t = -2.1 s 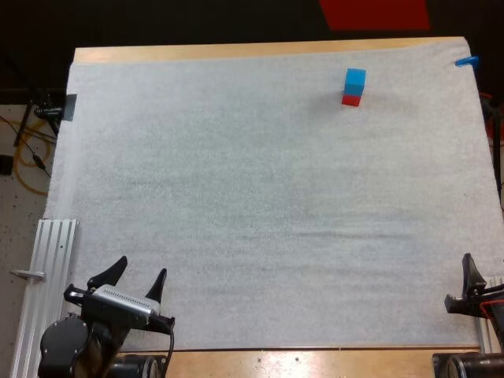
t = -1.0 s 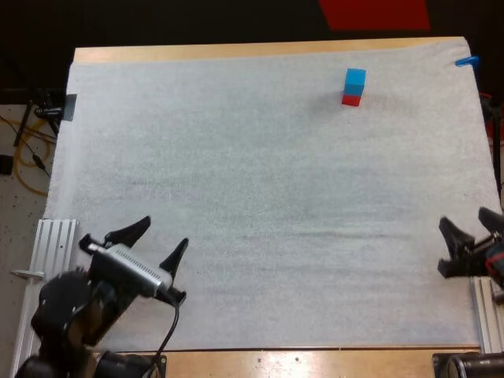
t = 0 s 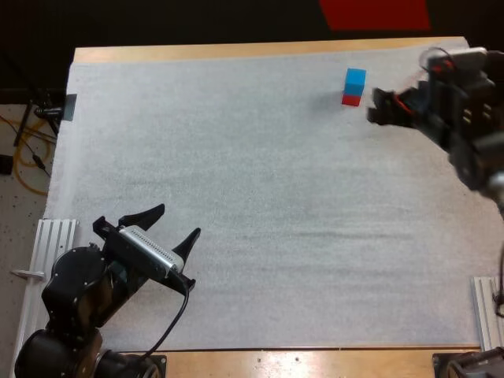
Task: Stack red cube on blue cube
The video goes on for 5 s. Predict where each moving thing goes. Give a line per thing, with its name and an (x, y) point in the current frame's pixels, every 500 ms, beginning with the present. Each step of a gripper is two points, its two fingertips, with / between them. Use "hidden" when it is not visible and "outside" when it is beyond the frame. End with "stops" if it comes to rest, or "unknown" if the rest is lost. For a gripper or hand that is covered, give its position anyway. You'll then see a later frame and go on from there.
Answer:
blue cube: (355, 82) (355, 82) (355, 82) (355, 82) (355, 82) (355, 81) (345, 92) (316, 124) (312, 143) (313, 148) (313, 148)
robot's right gripper: (375, 95)/(415, 76) (339, 71)/(378, 57) (345, 68)/(382, 58) (346, 55)/(381, 47) (343, 71)/(377, 63) (347, 77)/(368, 72) (346, 75)/(367, 67) (301, 122)/(318, 110) (301, 142)/(318, 130) (299, 129)/(327, 103) (351, 76)/(389, 60)

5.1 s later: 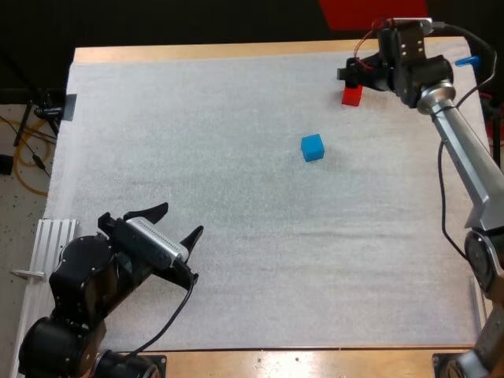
red cube: (353, 94) (353, 94) (353, 94) (350, 94) (349, 92) (352, 89) (324, 120) (314, 135) stops
robot's right gripper: (351, 71)/(389, 58) (343, 84)/(379, 77) (338, 83)/(373, 76) (342, 85)/(361, 81) (346, 68)/(364, 58) (346, 73)/(365, 64) (313, 118)/(331, 108) (301, 133)/(318, 122) (305, 130)/(323, 119) (303, 131)/(321, 121) (303, 134)/(323, 123)

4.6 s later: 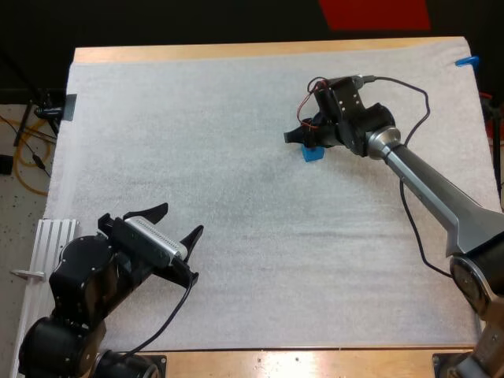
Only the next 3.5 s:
robot's left gripper: (167, 211)/(200, 228) (167, 211)/(200, 228) (167, 211)/(200, 228) (165, 189)/(198, 203) (123, 152)/(160, 160) (120, 212)/(160, 229) (102, 288)/(143, 301) (107, 294)/(147, 305)
robot's right gripper: (303, 131)/(321, 121) (302, 137)/(325, 124) (302, 130)/(327, 114) (376, 76)/(407, 60) (468, 103)/outside (483, 198)/outside (484, 271)/outside (476, 279)/outside

